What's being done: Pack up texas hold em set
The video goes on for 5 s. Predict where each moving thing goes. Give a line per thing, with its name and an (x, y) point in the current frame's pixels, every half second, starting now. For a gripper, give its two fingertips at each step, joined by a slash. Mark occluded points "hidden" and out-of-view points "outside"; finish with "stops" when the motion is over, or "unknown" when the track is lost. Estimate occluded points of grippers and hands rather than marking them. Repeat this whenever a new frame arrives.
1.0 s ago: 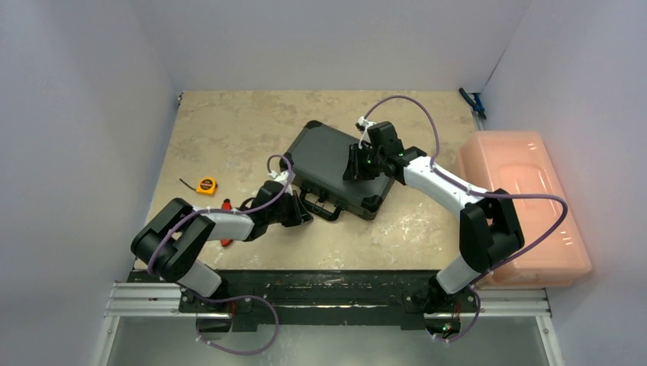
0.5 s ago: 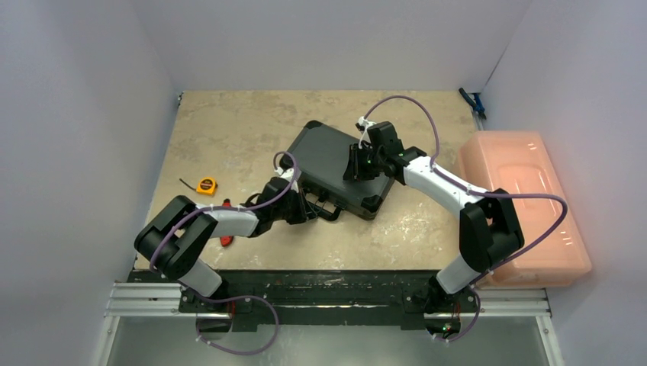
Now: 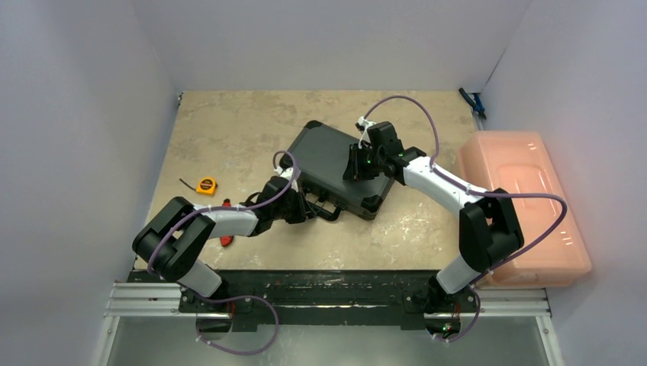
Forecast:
robot's left gripper: (316, 215)/(316, 215) (314, 216)/(314, 216) (313, 214)/(313, 214) (316, 208)/(316, 208) (318, 205)/(318, 205) (324, 196)/(324, 196) (324, 197)/(324, 197) (323, 198)/(323, 198) (321, 203)/(321, 203) (323, 204)/(323, 204) (312, 198)/(316, 198)

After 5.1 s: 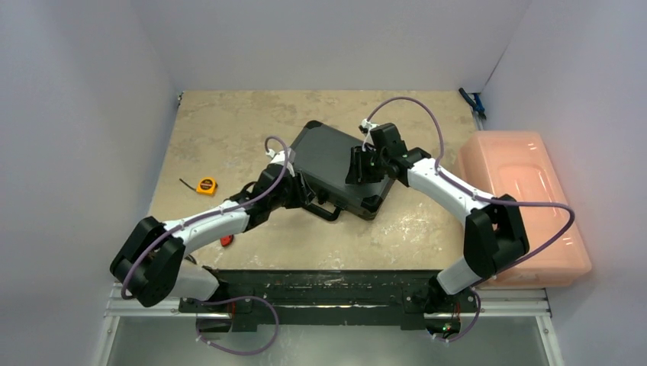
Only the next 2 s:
robot's left gripper: (307, 196)/(315, 195) (284, 190)/(307, 188) (257, 179)/(286, 179) (215, 176)/(249, 178) (202, 185)/(238, 187)
robot's right gripper: (347, 181)/(356, 180) (343, 165)/(368, 162) (354, 149)/(381, 144) (374, 153)/(402, 150) (384, 164)/(411, 162)

